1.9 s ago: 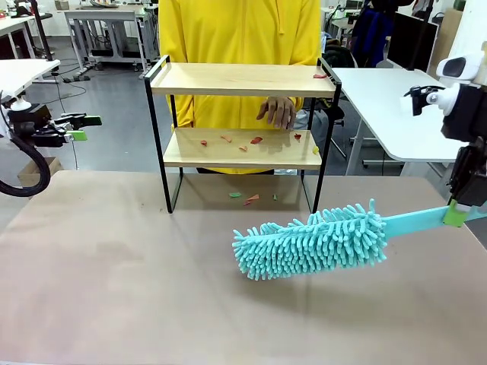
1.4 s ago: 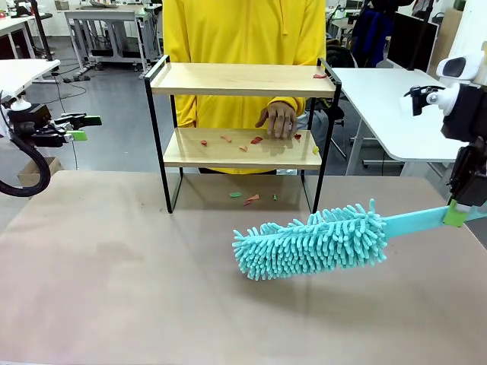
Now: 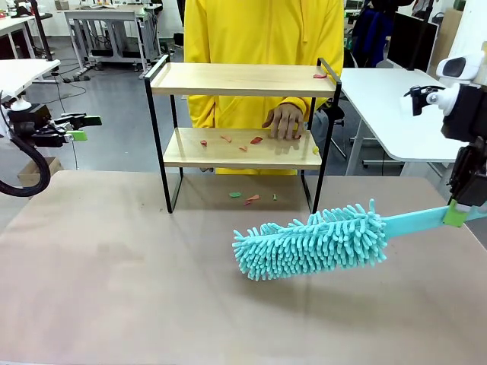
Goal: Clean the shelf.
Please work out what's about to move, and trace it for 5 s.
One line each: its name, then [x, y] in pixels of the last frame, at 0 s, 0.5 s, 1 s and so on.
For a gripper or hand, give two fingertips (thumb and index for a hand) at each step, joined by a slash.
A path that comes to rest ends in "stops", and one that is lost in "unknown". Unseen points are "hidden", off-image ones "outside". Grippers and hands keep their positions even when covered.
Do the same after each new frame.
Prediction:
turquoise microfiber duster: [344, 238] [344, 238] [344, 238] [337, 233] [325, 224] [293, 195] [235, 143] [222, 134] [208, 128] [196, 125] [187, 132]
hand on the right: [263, 126]/[272, 138] [264, 121]/[274, 129] [262, 123]/[274, 130] [261, 122]/[273, 130] [260, 121]/[271, 128] [259, 120]/[271, 128] [262, 122]/[270, 132] outside outside outside outside
robot's right gripper: [449, 221]/[450, 224] [449, 221]/[450, 224] [449, 221]/[450, 224] [449, 221]/[450, 224] [449, 221]/[450, 225] [396, 198]/[394, 201] [280, 156]/[273, 155] [268, 156]/[261, 155] [248, 151]/[241, 150] [201, 146]/[194, 144] [181, 156]/[175, 155]

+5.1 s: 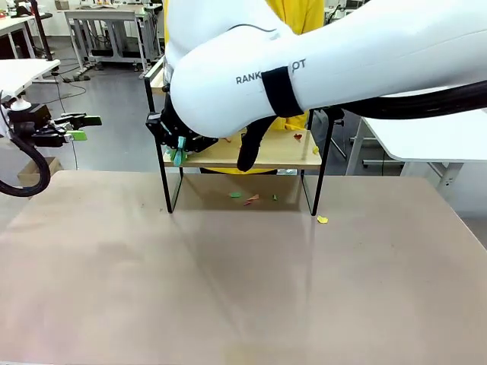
turquoise microfiber duster: [185, 133] [186, 138] [216, 140] [261, 139] [316, 138] [313, 138] [272, 142] [267, 177] [331, 240] [363, 248] [366, 255]
thin orange paper scrap: [226, 138] [226, 138] hidden hidden [322, 200] stops
large red paper scrap: hidden [256, 140] hidden hidden [311, 203] [307, 201] stops
yellow paper scrap: [315, 150] [315, 150] [315, 150] [316, 165] [320, 204] stops
robot's right gripper: [181, 159]/[175, 158] [183, 167]/[177, 165] [203, 170]/[197, 168] [267, 176]/[262, 175] [322, 174]/[316, 172] [316, 178]/[310, 177] [313, 164]/[306, 164] [353, 188]/[349, 191] [432, 223]/[432, 226] [467, 214]/[467, 218] [469, 219]/[470, 223]

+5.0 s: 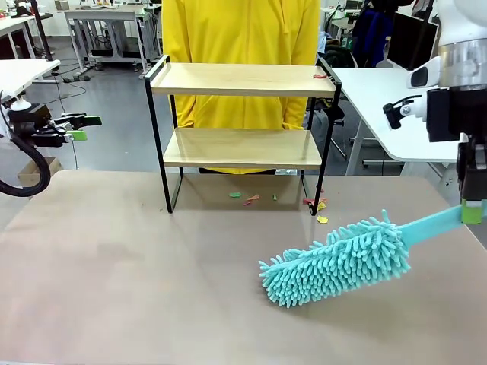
turquoise microfiber duster: [366, 255] [366, 255] [366, 255] [366, 255] [366, 255] [366, 255] [366, 255] [366, 255] [362, 254] [307, 227] [249, 204]
hand on the left: outside outside [221, 173]/[209, 176] [224, 179]/[218, 185] [221, 175]/[213, 180] [222, 171]/[214, 176] [223, 170]/[216, 177] [222, 171]/[216, 178] [222, 172]/[216, 179] [221, 172]/[214, 180] outside
robot's right gripper: [469, 219]/[470, 223] [469, 220]/[470, 223] [469, 220]/[470, 223] [469, 220]/[470, 223] [469, 220]/[470, 223] [469, 220]/[470, 223] [469, 220]/[470, 223] [469, 220]/[470, 223] [469, 220]/[470, 223] [390, 210]/[387, 212] [295, 207]/[290, 209]

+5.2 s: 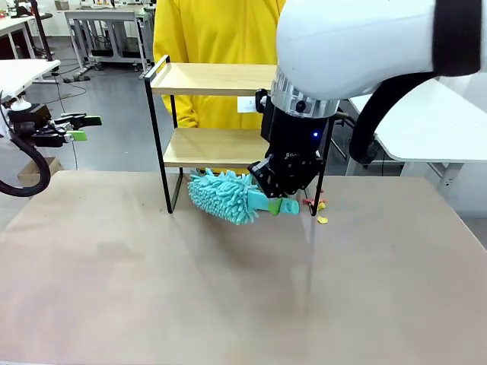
turquoise microfiber duster: [234, 199] [226, 198] [217, 196] [204, 195] [199, 198] [200, 198] [235, 203] [260, 203] [279, 203] [293, 215] [319, 239]
tiny green paper scrap: hidden hidden [275, 197] hidden hidden hidden hidden hidden hidden hidden [312, 205]
robot's right gripper: [280, 209]/[274, 211] [287, 210]/[281, 211] [234, 215]/[228, 215] [204, 218]/[198, 218] [195, 229]/[189, 229] [194, 229]/[189, 228] [231, 236]/[226, 236] [309, 239]/[303, 239] [323, 241]/[317, 240] [331, 230]/[326, 232] [412, 250]/[411, 255]

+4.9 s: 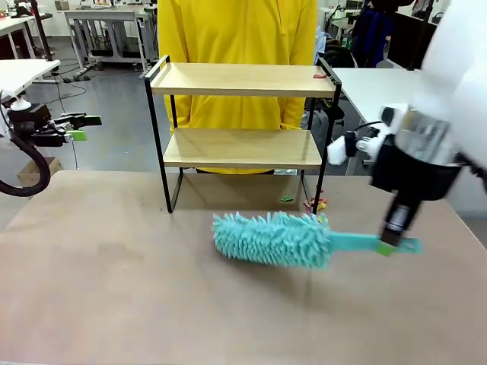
turquoise microfiber duster: [299, 241] [399, 233] [401, 229] [402, 226] [387, 200] [335, 161] [295, 164] [301, 174] [319, 174] [324, 187] [325, 189]
robot's left gripper: [86, 136]/[101, 121] [86, 136]/[101, 121] [86, 136]/[101, 121] [86, 136]/[101, 121] [76, 132]/[93, 116] [67, 157]/[89, 138] [116, 171]/[122, 150] [120, 167]/[126, 147] [161, 166]/[159, 147] [186, 168]/[183, 147] [182, 180]/[185, 157]
robot's right gripper: [387, 249]/[385, 253] outside outside outside outside [424, 135]/[425, 139] [396, 154]/[398, 158] [405, 163]/[408, 168] [419, 175]/[422, 179] [421, 187]/[424, 191] [423, 187]/[427, 191]

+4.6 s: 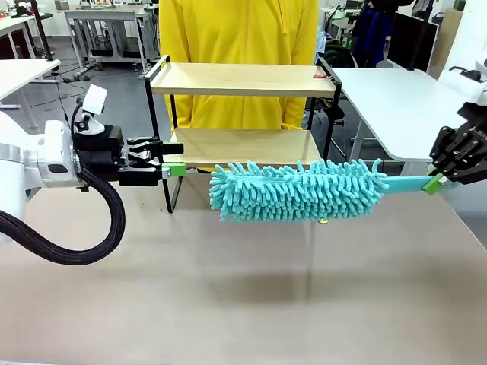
turquoise microfiber duster: [324, 189] [325, 189] [326, 189] [326, 189] [326, 190] [326, 191] [326, 194] [326, 198] [327, 198] [332, 204] [335, 208]
robot's left gripper: [185, 170]/[184, 148] [183, 184]/[187, 160] [189, 196]/[198, 168] [201, 202]/[208, 175] [226, 212]/[234, 182] [259, 217]/[263, 193] [268, 209]/[269, 200] stops
robot's right gripper: [421, 187]/[425, 191] [423, 187]/[427, 191] [423, 187]/[427, 191] [423, 187]/[427, 191] [423, 188]/[427, 191] [424, 188]/[427, 192] [424, 188]/[428, 192] [425, 190]/[428, 194] [423, 182]/[437, 197] [443, 129]/[459, 148] outside

